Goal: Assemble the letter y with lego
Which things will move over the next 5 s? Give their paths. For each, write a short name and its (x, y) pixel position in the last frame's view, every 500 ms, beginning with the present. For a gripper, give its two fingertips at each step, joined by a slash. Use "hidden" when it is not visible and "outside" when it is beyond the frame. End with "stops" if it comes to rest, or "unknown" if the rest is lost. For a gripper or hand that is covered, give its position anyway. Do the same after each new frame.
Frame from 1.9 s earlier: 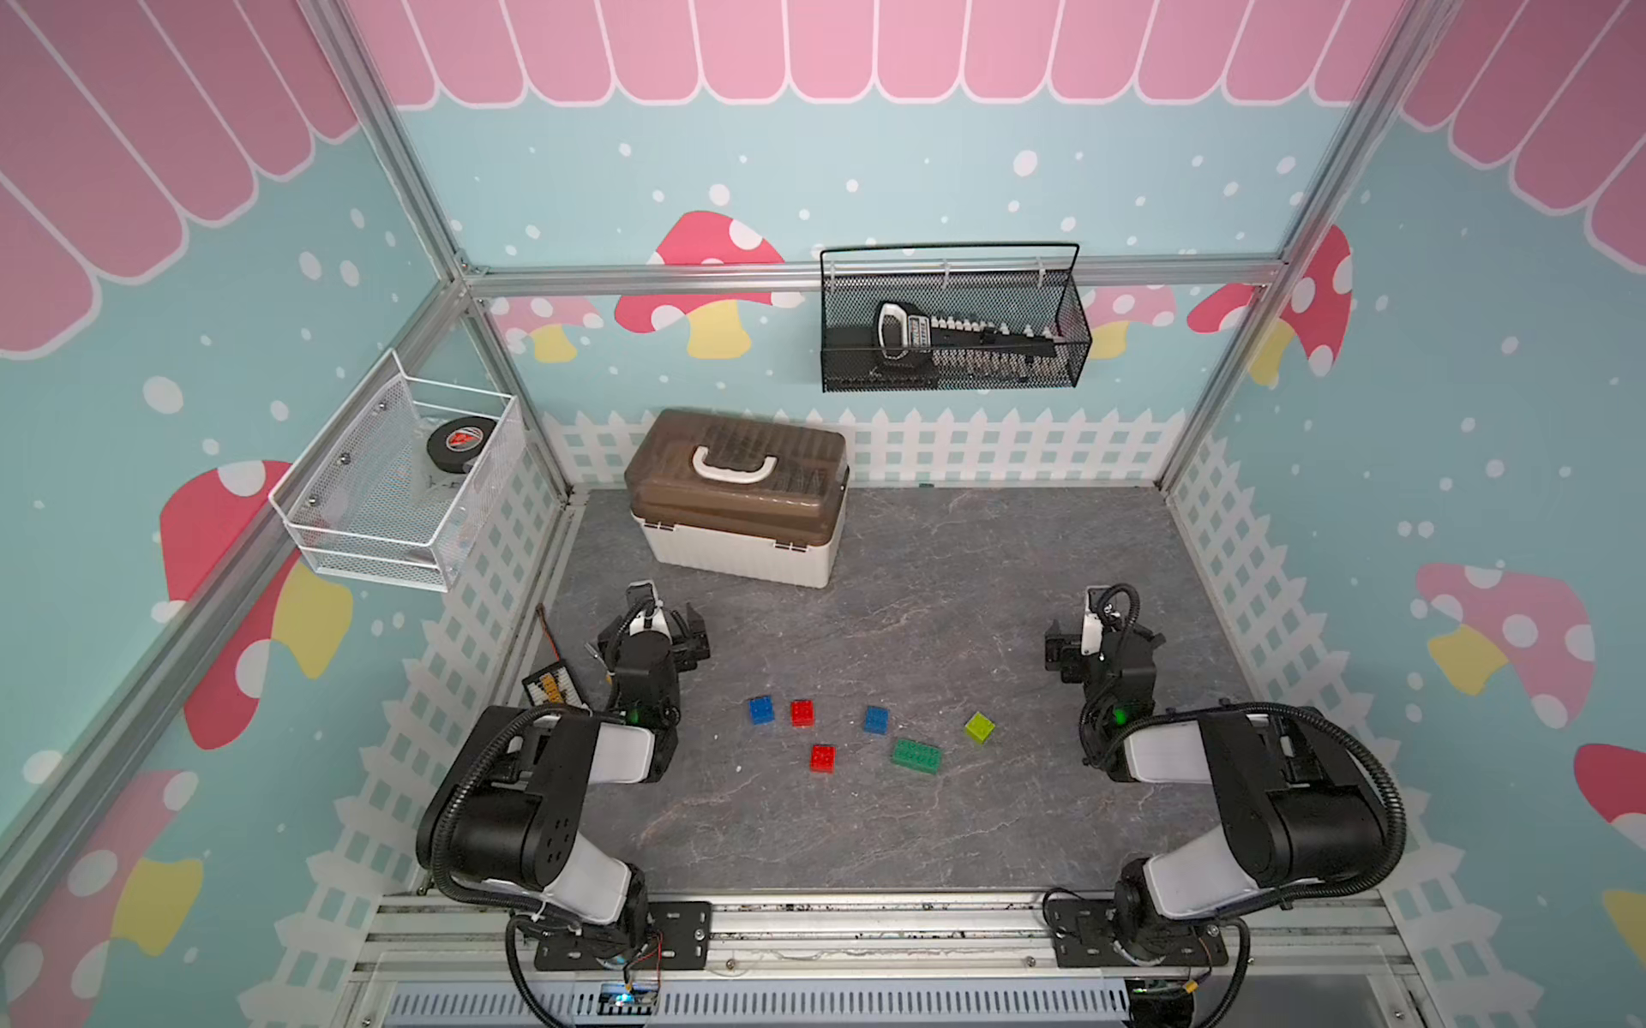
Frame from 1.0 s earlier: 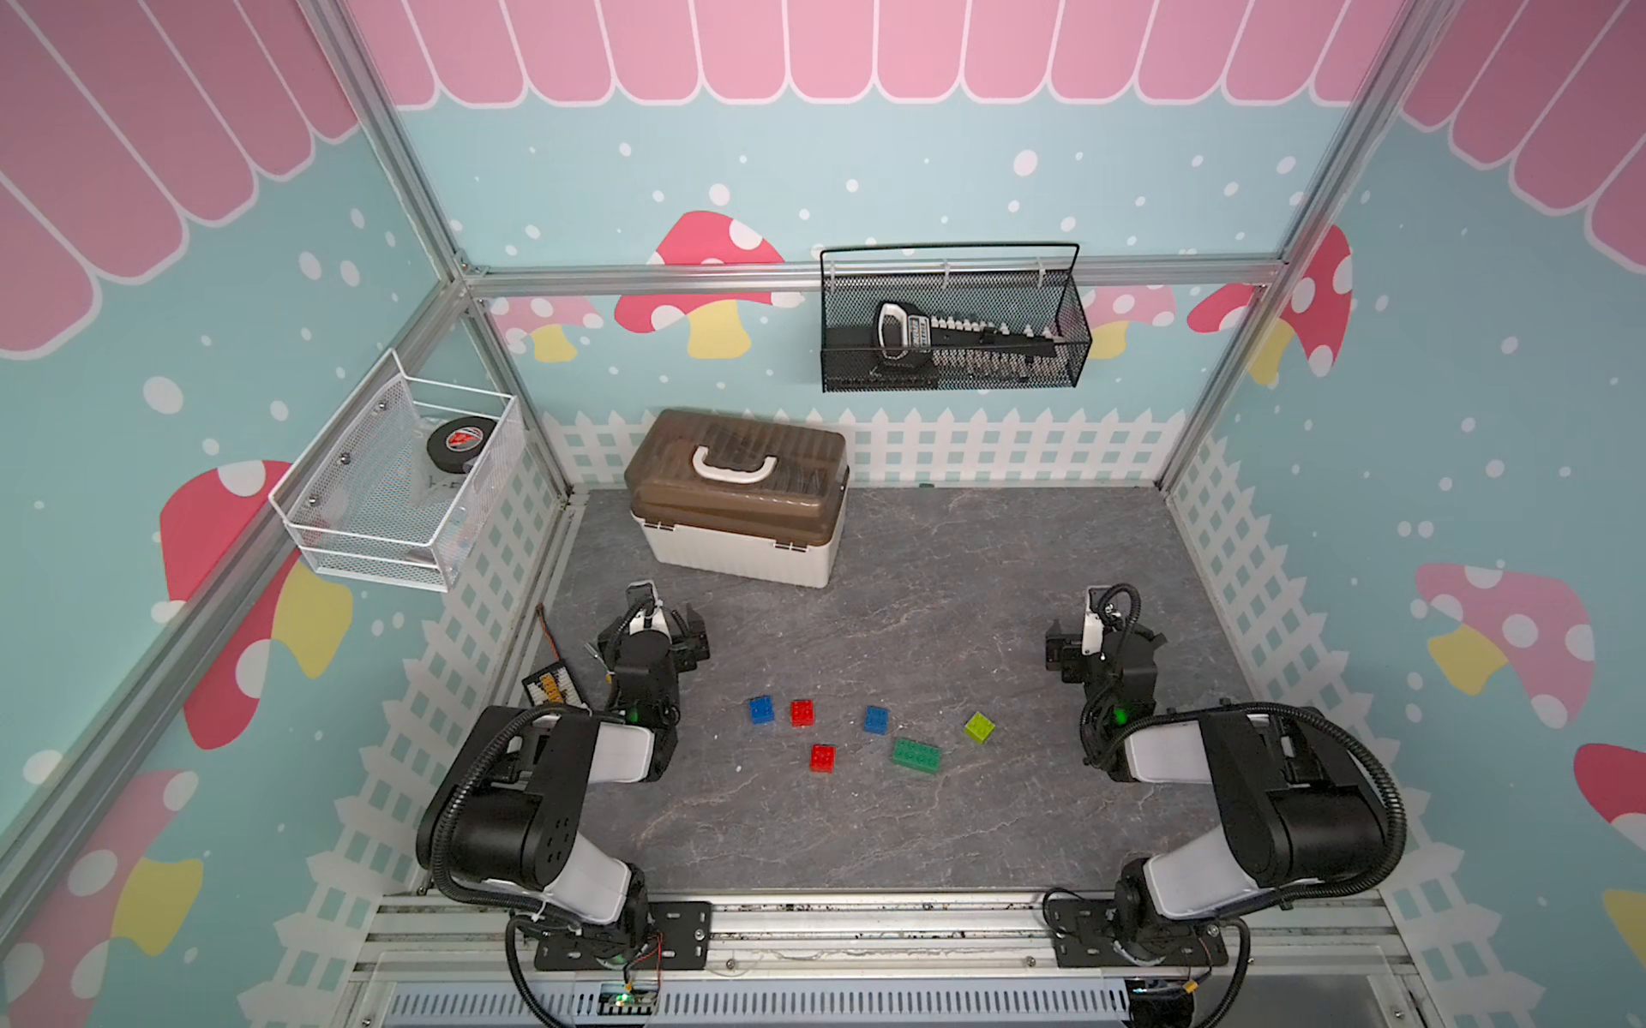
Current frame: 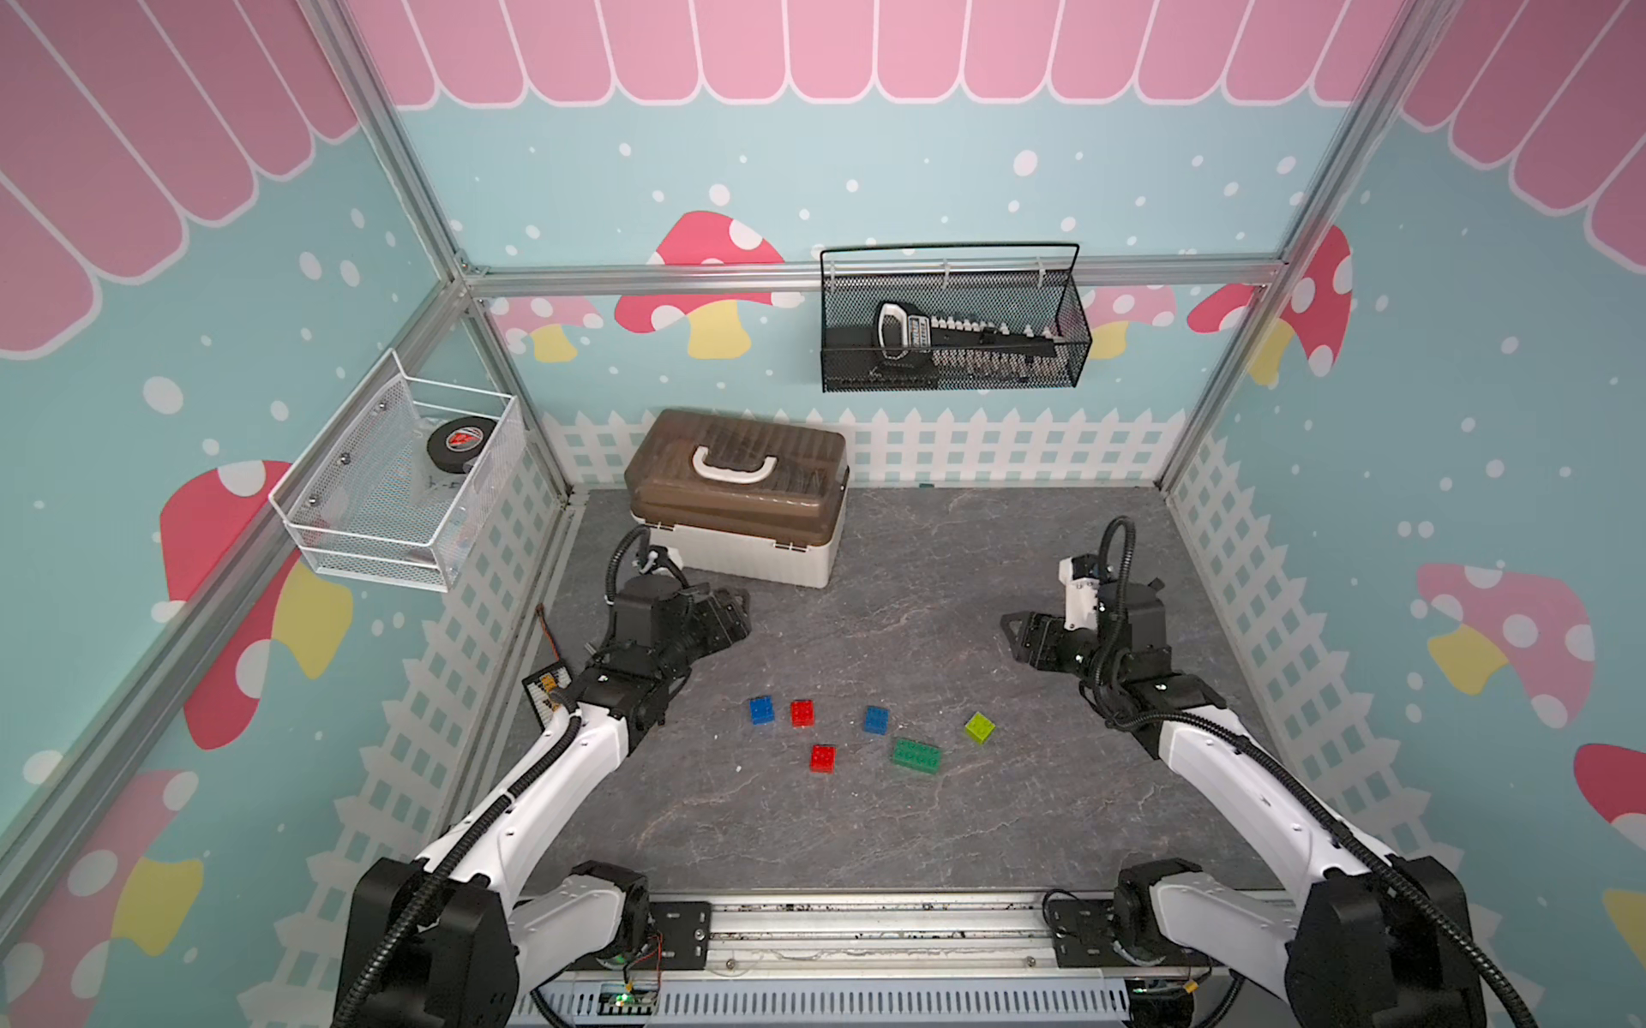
small red lego brick: (800, 712) (800, 712) (800, 712) hidden hidden (800, 712) (800, 712) (802, 713) (806, 714) (810, 717) (831, 727)
robot's left gripper: (697, 614)/(744, 594) (771, 723)/(810, 719) (778, 753)/(806, 750) (820, 759)/(842, 758) (822, 732)/(850, 732) (776, 751)/(799, 748) (766, 749)/(786, 745) (768, 729)/(786, 725) (776, 704)/(793, 700) (808, 691)/(823, 688) (828, 705)/(844, 703)
robot's right gripper: (1004, 618)/(1045, 624) (963, 691)/(1001, 686) (922, 716)/(957, 702) (919, 714)/(954, 701) (902, 726)/(934, 710) (844, 741)/(869, 718) (829, 767)/(853, 739) (830, 776)/(848, 752) (836, 768)/(849, 750) (850, 756)/(863, 740) (847, 745)/(861, 729)

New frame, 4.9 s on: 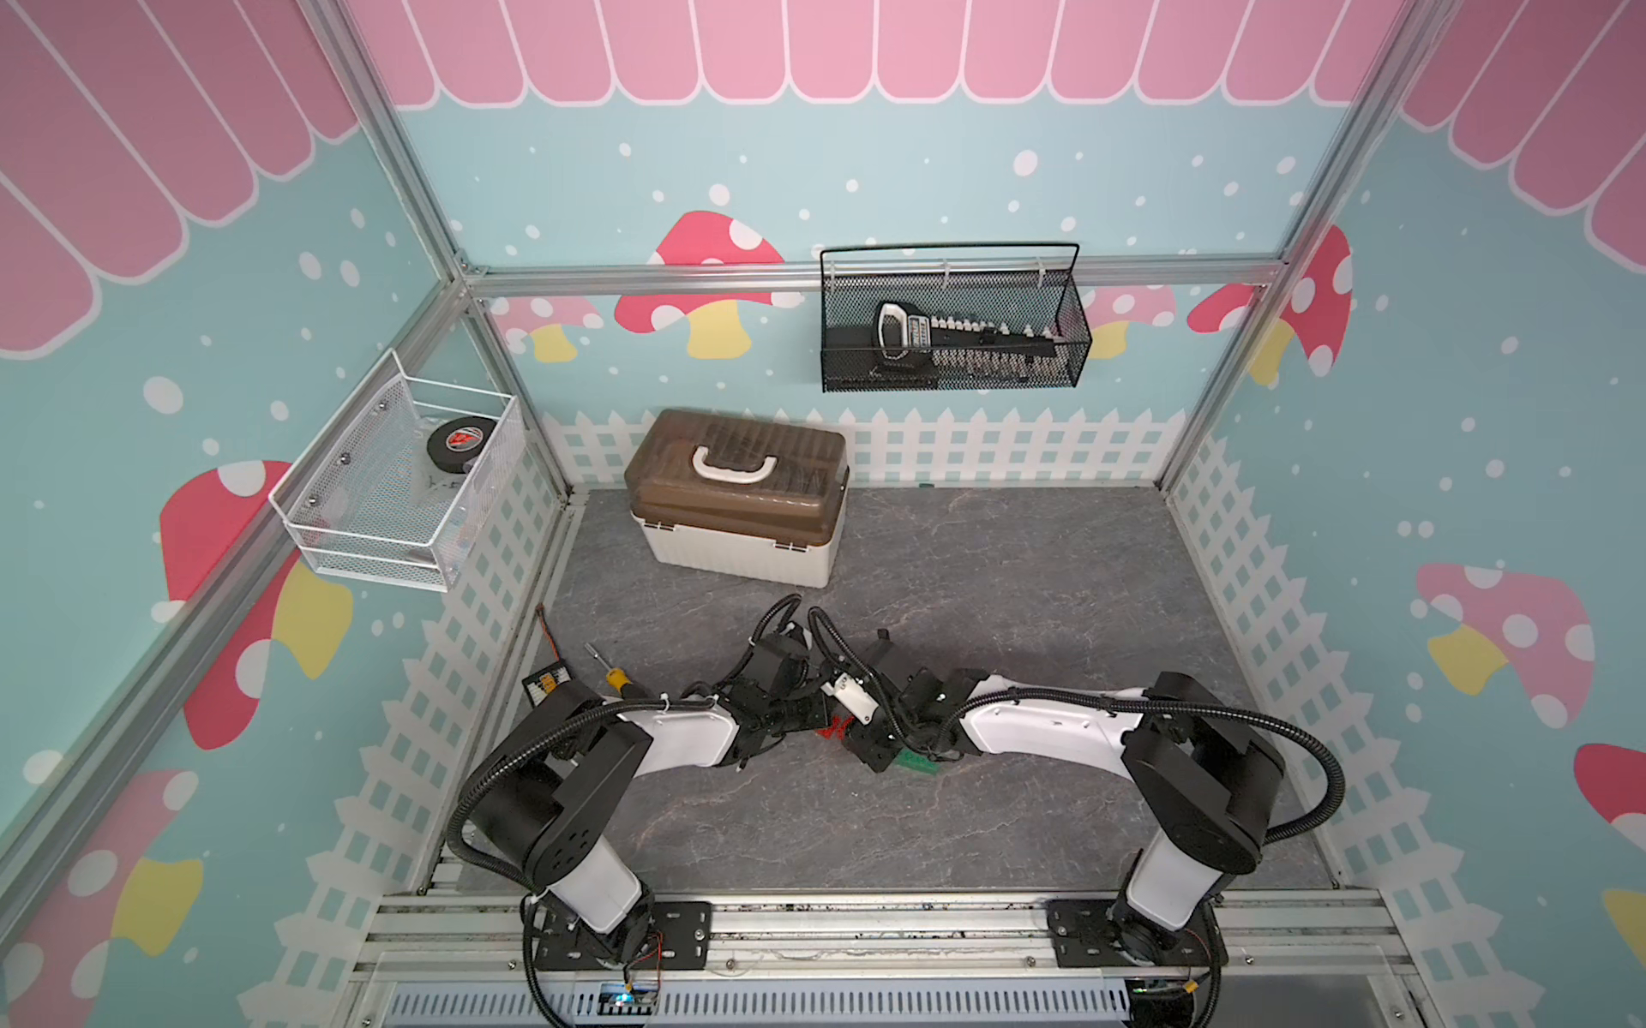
robot's left gripper: (826, 702)/(838, 700) (796, 711)/(821, 707) (774, 728)/(800, 723) (766, 732)/(792, 726) (765, 732)/(791, 726) stops
robot's right gripper: (846, 744)/(860, 729) (845, 741)/(858, 724) (838, 738)/(850, 722) (835, 737)/(847, 721) (839, 739)/(851, 723) (833, 734)/(845, 718) (835, 739)/(852, 718) (830, 741)/(854, 715) (821, 726)/(839, 707) (820, 721)/(834, 707) (850, 670)/(865, 658)

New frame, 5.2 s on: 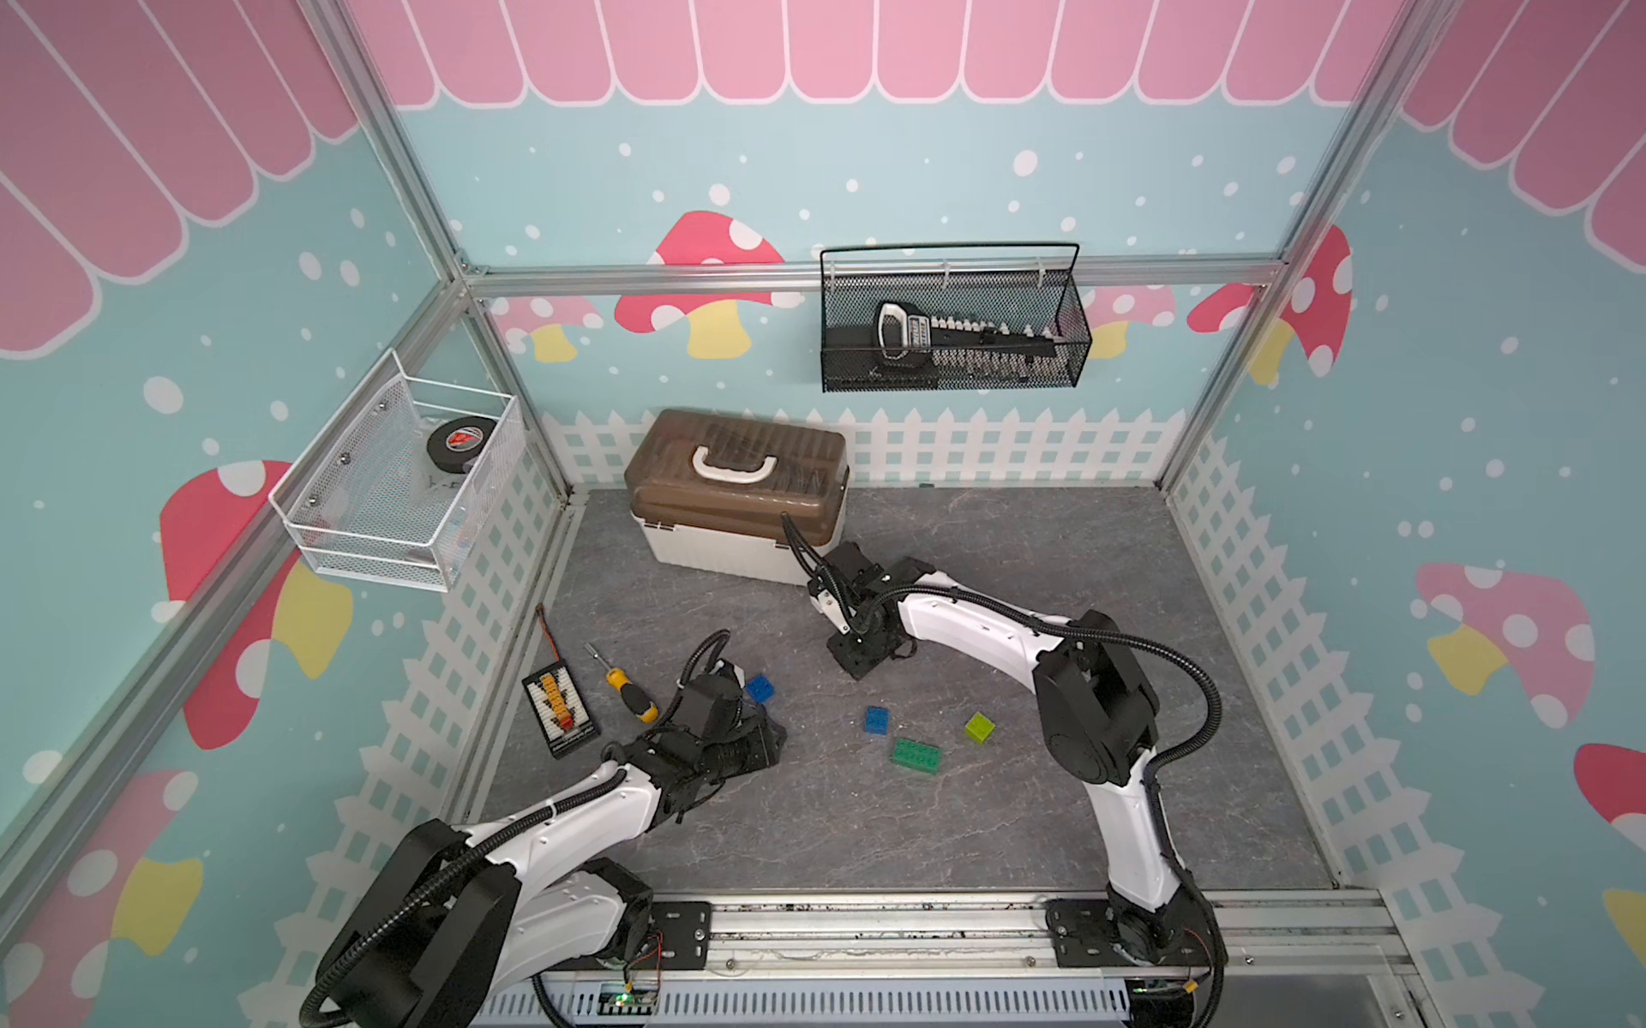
robot's left gripper: (758, 742)/(784, 735) (761, 739)/(791, 731) (784, 740)/(814, 735) stops
robot's right gripper: (846, 666)/(868, 648) (877, 663)/(903, 643) (960, 720)/(993, 704) (959, 726)/(994, 712) (953, 735)/(985, 723) (962, 743)/(981, 734) (941, 771)/(957, 760) (935, 766)/(950, 751) (924, 769)/(935, 748) stops

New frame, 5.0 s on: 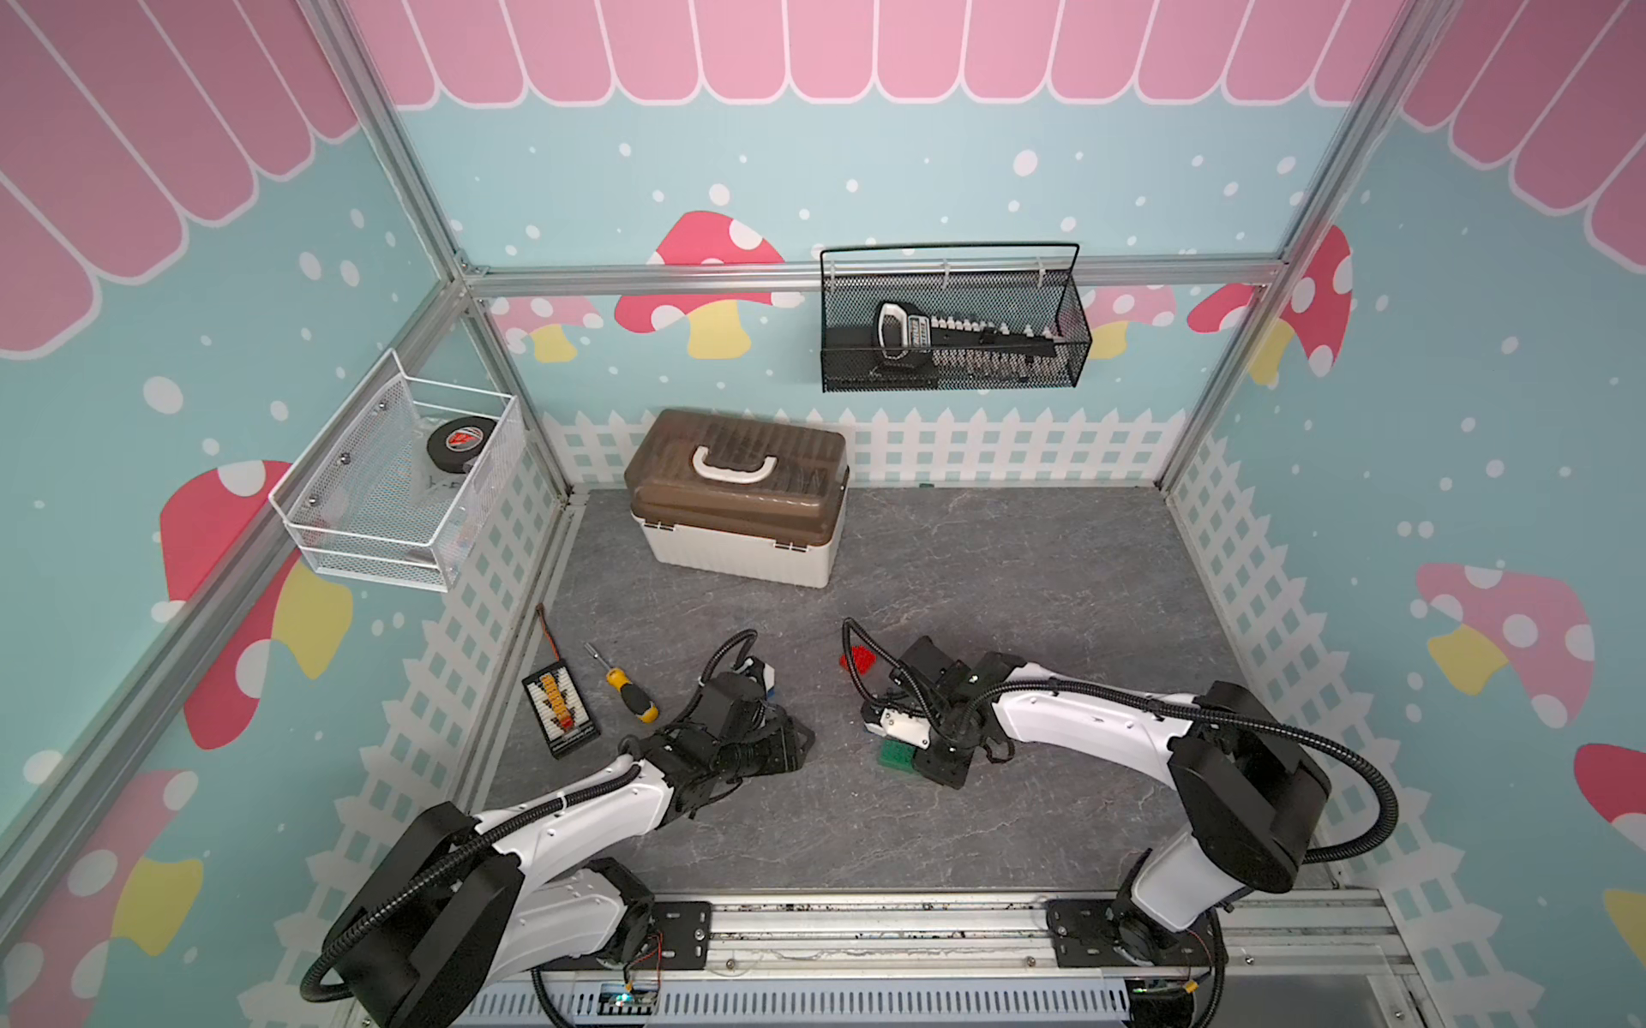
robot's right gripper: (927, 775)/(934, 753) (917, 764)/(923, 744) (948, 755)/(960, 736) (946, 753)/(965, 728) (942, 756)/(964, 731) (948, 759)/(963, 743) (934, 741)/(954, 719) (936, 742)/(951, 725) (924, 754)/(935, 739) (921, 767)/(932, 751) (909, 775)/(922, 761)

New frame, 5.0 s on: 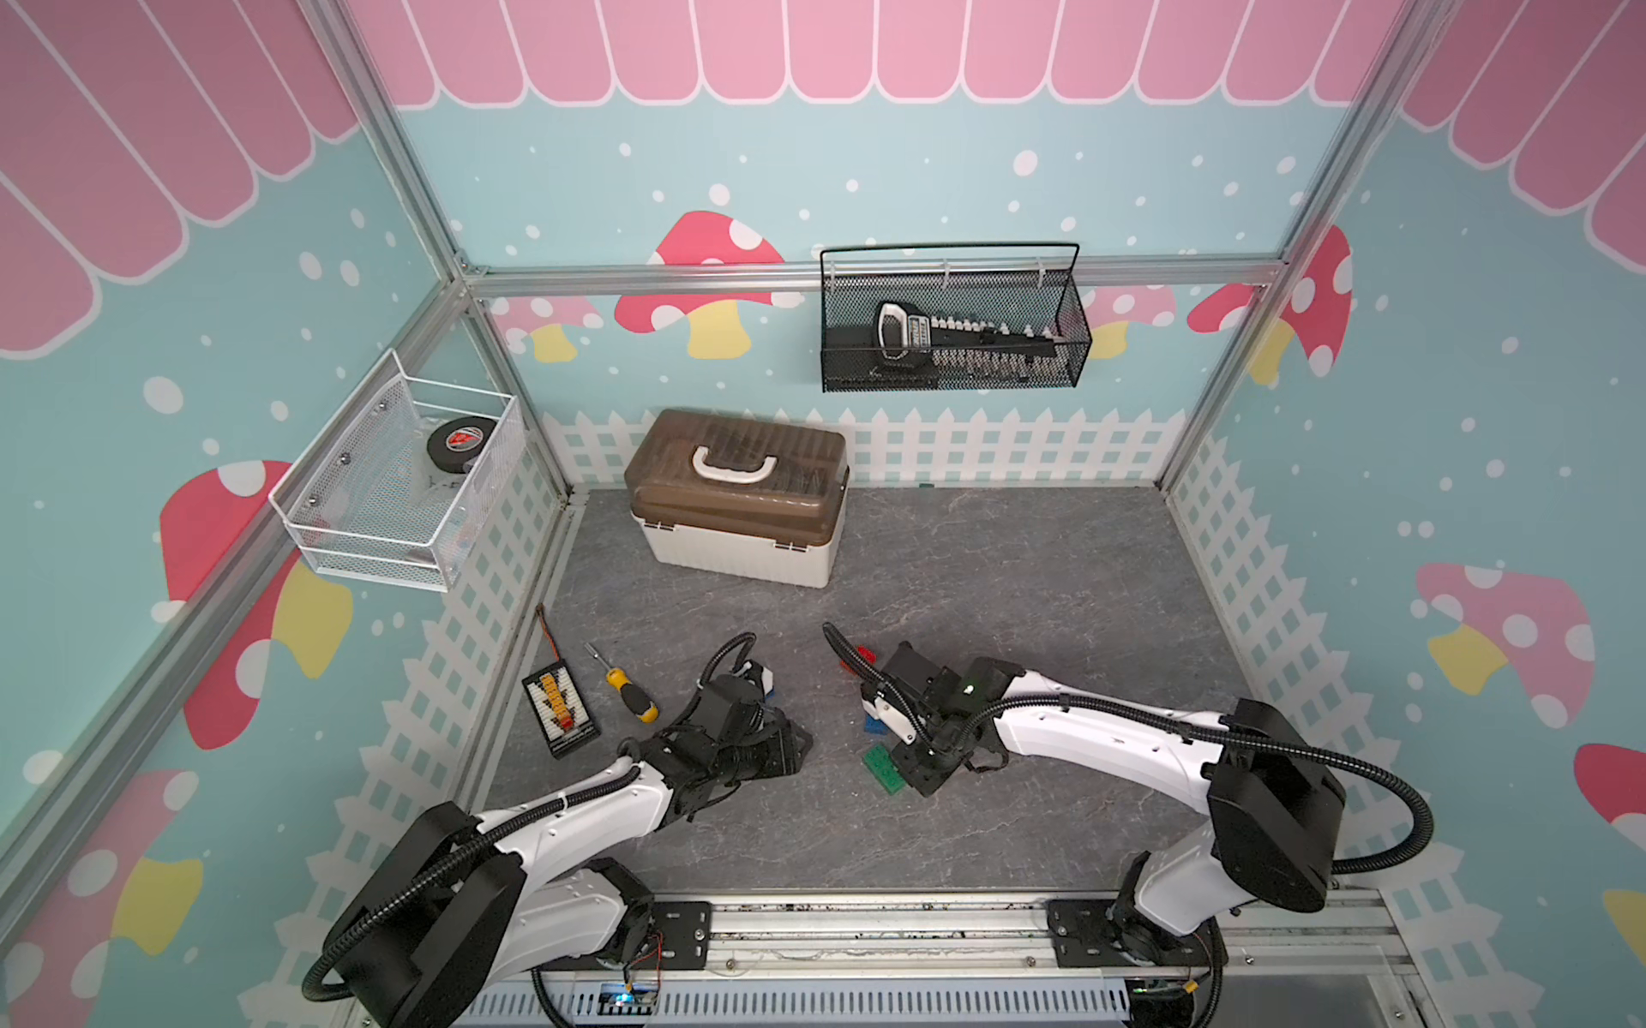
robot's right gripper: (909, 775)/(922, 761) (903, 790)/(917, 776) (901, 795)/(915, 781) (899, 789)/(913, 775) (929, 764)/(945, 751) (944, 773)/(968, 754) (935, 769)/(956, 753) (936, 767)/(951, 755) (903, 762)/(919, 749) (894, 778)/(909, 765) (886, 781)/(901, 767)

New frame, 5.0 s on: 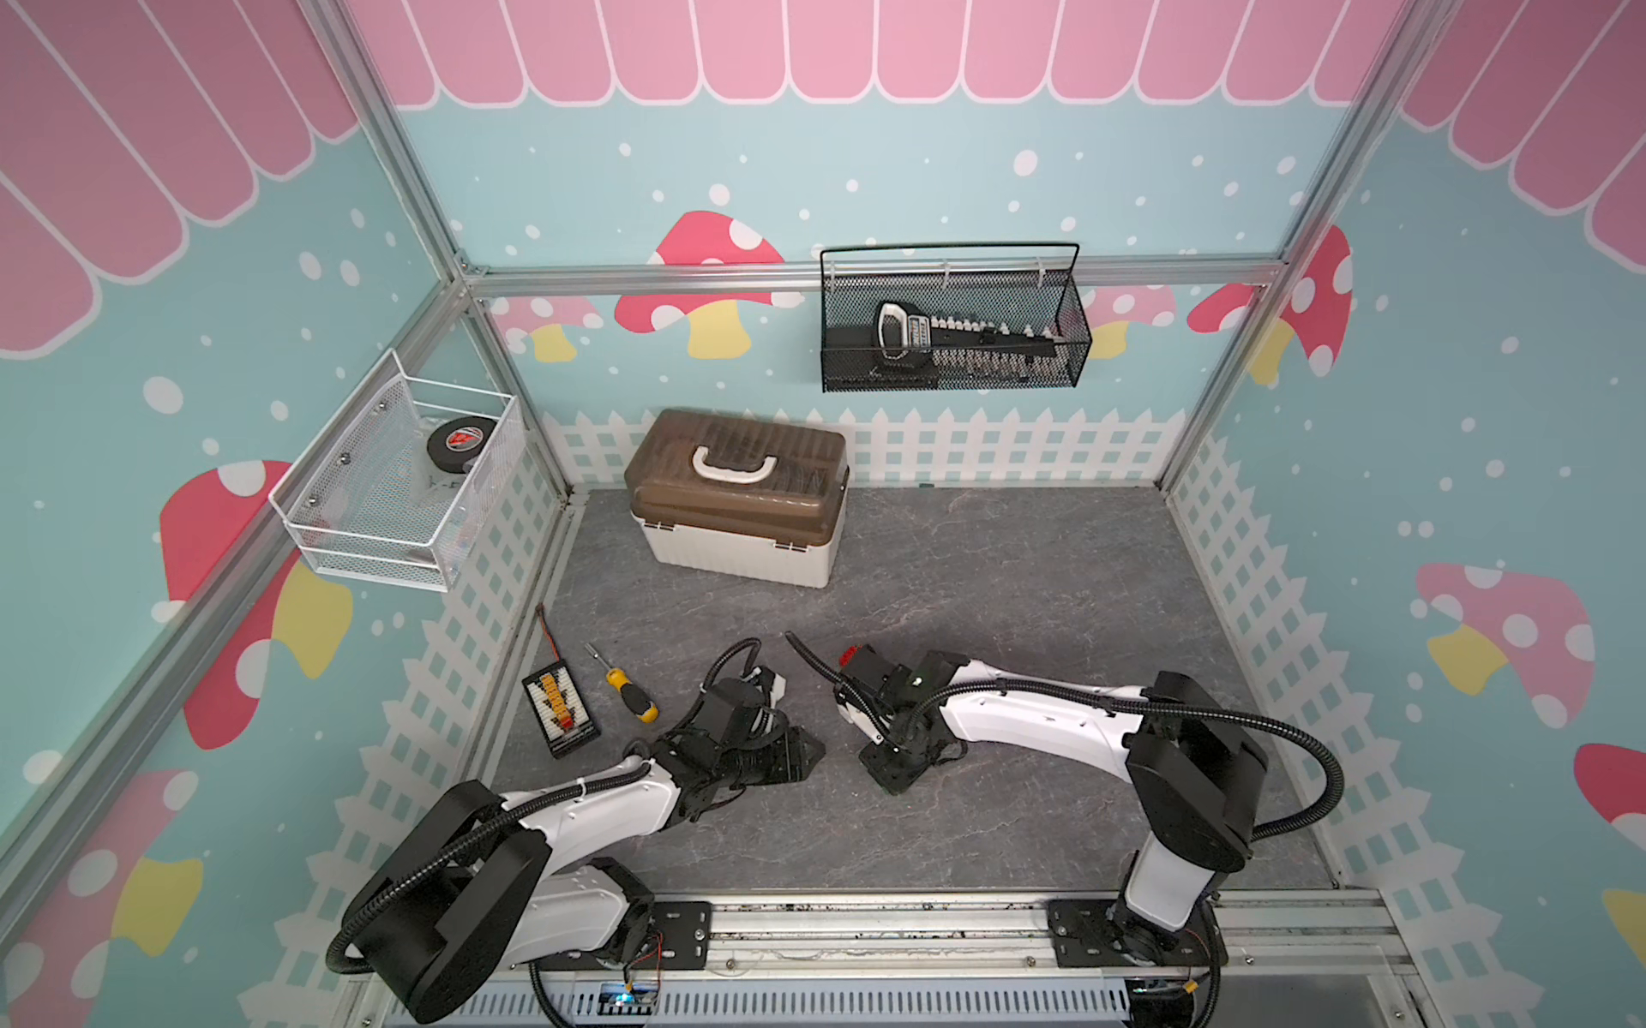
robot's right gripper: (886, 781)/(901, 767) (888, 782)/(903, 768) (889, 783)/(904, 770) (911, 767)/(928, 751) (897, 736)/(924, 714) (855, 720)/(889, 705) (856, 725)/(891, 714) (840, 724)/(871, 711) (859, 737)/(884, 721) (859, 730)/(876, 719) (867, 723)/(882, 712)

